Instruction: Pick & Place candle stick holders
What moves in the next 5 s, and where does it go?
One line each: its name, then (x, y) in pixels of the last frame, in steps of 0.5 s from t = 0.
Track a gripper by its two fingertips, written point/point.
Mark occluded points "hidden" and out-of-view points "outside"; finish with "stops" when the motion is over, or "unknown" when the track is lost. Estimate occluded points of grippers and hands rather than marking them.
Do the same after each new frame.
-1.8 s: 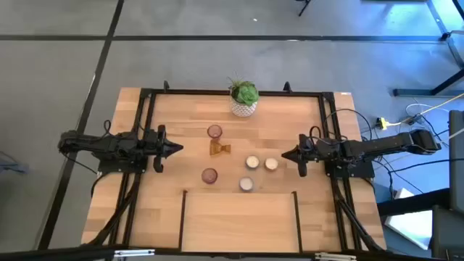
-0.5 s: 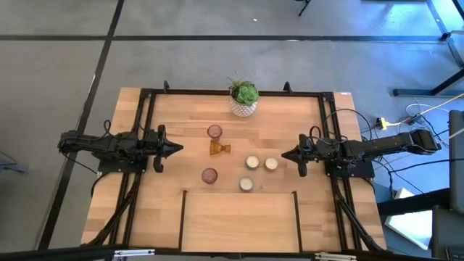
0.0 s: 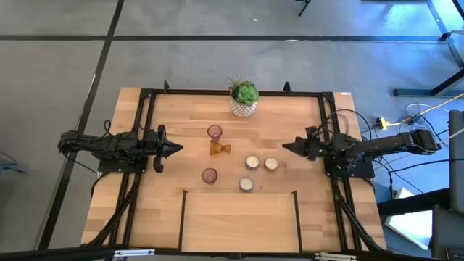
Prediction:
robot's left gripper: (184, 148)/(184, 148) (184, 148)/(184, 148) (159, 106)/(159, 106) (178, 125)/(178, 125) (207, 135)/(207, 135) (210, 143)/(210, 144) (207, 150)/(208, 151) (202, 173)/(206, 177) (202, 169)/(208, 173) stops
robot's right gripper: (283, 144)/(283, 144) (306, 117)/(306, 117) (300, 112)/(300, 112) (297, 114)/(297, 114) (294, 119)/(294, 119) (288, 134)/(284, 132) (271, 124)/(273, 115) (269, 136)/(272, 125) stops

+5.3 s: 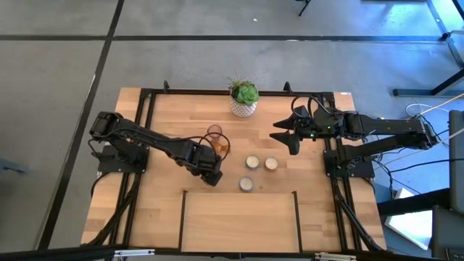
pink glass candle holder: (210, 176) (210, 177) (211, 174) (212, 179) (205, 224) (201, 236) (200, 238) stops
robot's left gripper: (202, 173)/(208, 176) (204, 176)/(205, 176) (203, 166)/(203, 166) (208, 174)/(208, 175) (201, 218)/(201, 219) (194, 231)/(195, 232) (196, 240)/(196, 240) (192, 236)/(193, 237) (190, 237)/(191, 237) stops
robot's right gripper: (269, 135)/(273, 126) (269, 136)/(273, 126) (269, 136)/(273, 126) (270, 136)/(273, 127) (270, 136)/(273, 127) (271, 147)/(273, 137) (272, 153)/(273, 143) stops

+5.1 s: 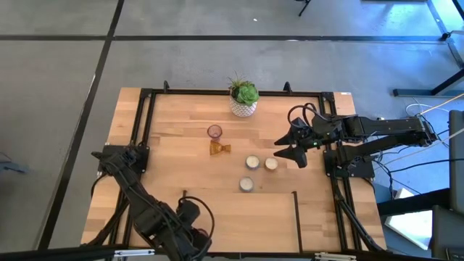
robot's left gripper: (189, 234)/(195, 238) (191, 220)/(198, 225) (216, 182)/(223, 186) (220, 169)/(226, 174) (224, 162)/(229, 167) (229, 162)/(234, 167) (243, 169)/(246, 172) (252, 170)/(253, 172) (245, 176)/(245, 176) (229, 178)/(229, 178) (233, 154)/(233, 154)
robot's right gripper: (273, 155)/(274, 145) (274, 155)/(274, 145) (274, 155)/(275, 145) (275, 157)/(276, 147) (276, 154)/(279, 145) (282, 149)/(290, 142) (280, 157)/(288, 150) (281, 158)/(289, 151) (283, 159)/(291, 152) (282, 161)/(290, 153) (283, 157)/(290, 149)

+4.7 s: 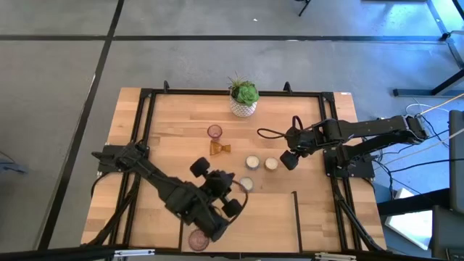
robot's left gripper: (234, 173)/(234, 173) (241, 151)/(241, 151) (232, 142)/(232, 142) (219, 151)/(219, 151) (213, 154)/(215, 157) stops
robot's right gripper: (282, 159)/(290, 151) (283, 154)/(290, 146) (279, 146)/(287, 139) (280, 159)/(288, 152) (271, 161)/(279, 154) (271, 164)/(279, 157) (274, 161)/(278, 157) (274, 160)/(277, 157) (275, 162)/(278, 159) (278, 162)/(278, 162) (274, 148)/(274, 148)

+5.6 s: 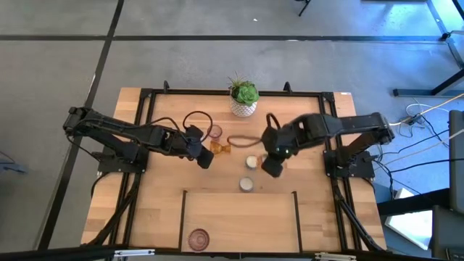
white tealight candle: (266, 161) hidden hidden hidden hidden hidden hidden (241, 213) (241, 213) (241, 213) hidden
robot's left gripper: (207, 150)/(209, 151) (214, 151)/(216, 152) (213, 163)/(213, 163) (211, 169)/(211, 169) (211, 168)/(211, 168) (211, 169)/(211, 169) (211, 169)/(211, 169) (211, 172)/(211, 172) (210, 173)/(210, 173) (207, 178)/(207, 178) (206, 180)/(206, 180)
robot's right gripper: (268, 158)/(268, 158) (274, 189)/(274, 189) (257, 204)/(257, 204) (244, 200)/(244, 200) (242, 201)/(242, 201) (242, 202)/(242, 202) (241, 208)/(240, 202) (266, 210)/(265, 209) (258, 212)/(258, 212) (260, 206)/(260, 206) (249, 213)/(249, 213)

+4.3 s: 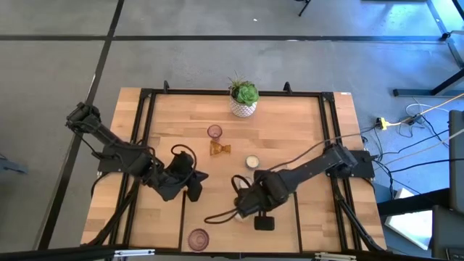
white tealight candle: (241, 213) hidden hidden (223, 215) (219, 217) (215, 219) (210, 221) (207, 221) (204, 221) stops
robot's right gripper: (260, 204)/(260, 204) (254, 211)/(254, 211) (239, 215)/(239, 215) (234, 210)/(234, 210) (225, 213)/(225, 213) (225, 217)/(225, 217) (220, 219)/(220, 219) (216, 220)/(216, 220) stops

